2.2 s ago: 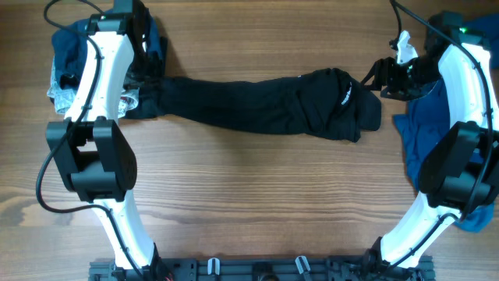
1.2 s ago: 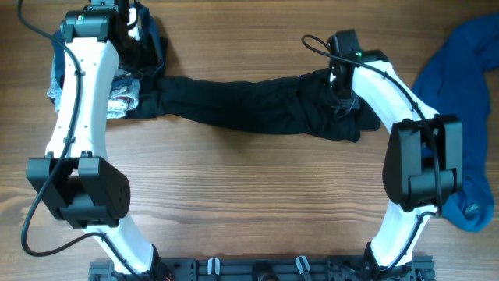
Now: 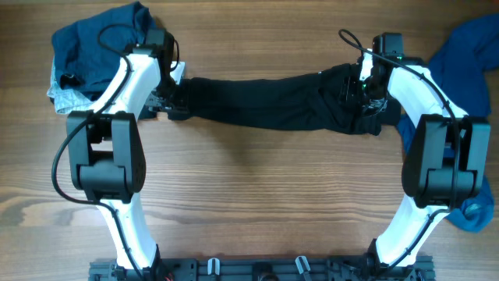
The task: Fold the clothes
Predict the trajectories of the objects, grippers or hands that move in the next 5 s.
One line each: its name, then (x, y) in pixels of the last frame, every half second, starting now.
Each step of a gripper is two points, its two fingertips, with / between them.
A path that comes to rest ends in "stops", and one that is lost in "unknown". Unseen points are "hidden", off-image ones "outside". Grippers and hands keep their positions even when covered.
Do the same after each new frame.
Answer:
black garment with white logo: (290, 102) (292, 102) (284, 96) (283, 95) (285, 98) (285, 98) (285, 98) (285, 99) (288, 99) (293, 99) (296, 99)
robot's left gripper: (169, 110)/(188, 111) (179, 106)/(180, 107) (174, 54)/(174, 54) (181, 65)/(182, 65) (171, 83)/(186, 85) (168, 83)/(184, 84) (180, 87)/(199, 86) (189, 87)/(190, 87) (160, 91)/(161, 91) (237, 73)/(238, 74) (260, 84)/(276, 91)
robot's right gripper: (339, 99)/(362, 104) (339, 99)/(362, 104) (339, 100)/(362, 105) (338, 101)/(362, 105) (333, 103)/(363, 109) (334, 80)/(366, 87) (334, 74)/(367, 77) (340, 68)/(375, 70) stops

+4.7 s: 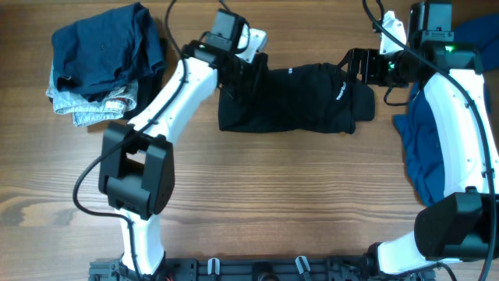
robot's left gripper: (259, 78)/(260, 78) (259, 83)/(289, 96) (253, 90)/(283, 103) (296, 101)/(323, 119) (279, 90)/(307, 104) (277, 78)/(277, 78) (299, 89)/(302, 90) (263, 48)/(276, 49) (233, 53)/(244, 52) (224, 59)/(235, 59) (219, 63)/(229, 63)
robot's right gripper: (338, 70)/(372, 72) (338, 70)/(372, 73) (345, 69)/(379, 75) (349, 90)/(379, 101) (366, 86)/(393, 100) (366, 84)/(393, 97) (366, 84)/(393, 97) (367, 84)/(390, 94) (361, 97)/(380, 103) (364, 106)/(364, 106) (397, 88)/(397, 88)

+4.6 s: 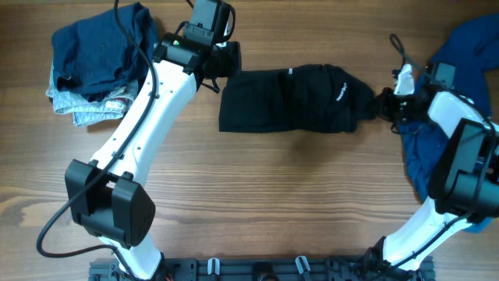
black garment with white logo: (297, 100) (305, 98) (303, 95) (288, 96) (279, 100) stops
robot's left gripper: (223, 61)/(234, 61) (217, 64)/(228, 63) (172, 63)/(182, 61) (151, 64)/(160, 61) (151, 64)/(161, 61) (151, 63)/(161, 61) (151, 63)/(161, 61) (151, 64)/(161, 61) (151, 65)/(161, 63) (151, 65)/(161, 63) (152, 66)/(165, 63)
robot's right gripper: (368, 106)/(368, 106) (391, 87)/(391, 88) (338, 51)/(338, 51) (267, 67)/(267, 67) (234, 91)/(234, 91) (229, 85)/(229, 85) (213, 91)/(238, 78) (256, 47)/(287, 47) (280, 70)/(281, 70) (262, 88)/(263, 88) (262, 53)/(295, 45)

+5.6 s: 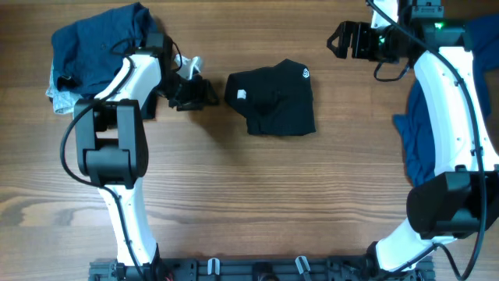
black garment with white logo: (276, 99) (276, 99) (297, 105) (291, 104) (278, 100) (269, 83) (258, 59) (163, 38) (105, 27) (104, 32) (103, 36)
robot's left gripper: (205, 106)/(221, 103) (216, 93)/(234, 91) (272, 105)/(290, 98) (285, 112)/(286, 112) (263, 102)/(264, 101) (256, 77)/(257, 77) (250, 51)/(251, 51) outside (65, 22)/(65, 21) (56, 12)/(55, 11) outside
robot's right gripper: (329, 43)/(364, 47) (328, 44)/(363, 48) (328, 48)/(363, 53) (328, 49)/(362, 53) (328, 46)/(363, 50) (328, 46)/(363, 50) (328, 46)/(363, 50) (328, 46)/(363, 50) (328, 48)/(362, 52) (328, 53)/(362, 57) (328, 56)/(362, 59)

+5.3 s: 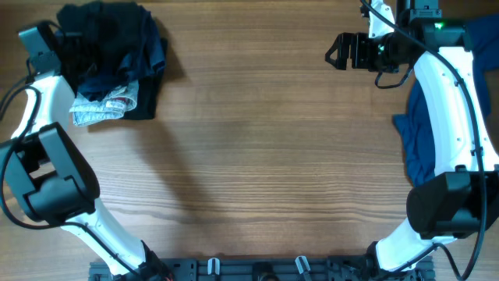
black garment with white logo: (103, 39) (99, 47) (98, 49) stops
robot's left gripper: (97, 46)/(96, 45) (97, 83)/(91, 57) (83, 80)/(82, 40) (54, 19)/(63, 12) (83, 31)/(107, 28) (94, 62)/(108, 58) (41, 63)/(85, 46) (44, 63)/(91, 46) stops
robot's right gripper: (328, 57)/(362, 59) (326, 53)/(360, 56) (324, 55)/(358, 58) (321, 43)/(354, 44) (320, 47)/(352, 49) (320, 47)/(352, 49) (321, 41)/(354, 41) outside (419, 3)/outside (431, 41)/outside (367, 119)/(414, 115)

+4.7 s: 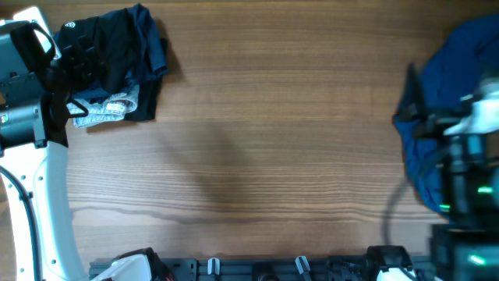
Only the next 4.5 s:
robot's left gripper: (45, 64)/(92, 46) (45, 64)/(92, 46) (45, 64)/(92, 46) (45, 64)/(92, 46) (45, 64)/(92, 46) (83, 57)/(127, 47) (127, 113)/(167, 111) (131, 133)/(170, 134) (130, 138)/(170, 141) (133, 144)/(172, 147)
robot's right gripper: (409, 65)/(476, 60) (363, 131)/(408, 128) (360, 143)/(402, 142) stops

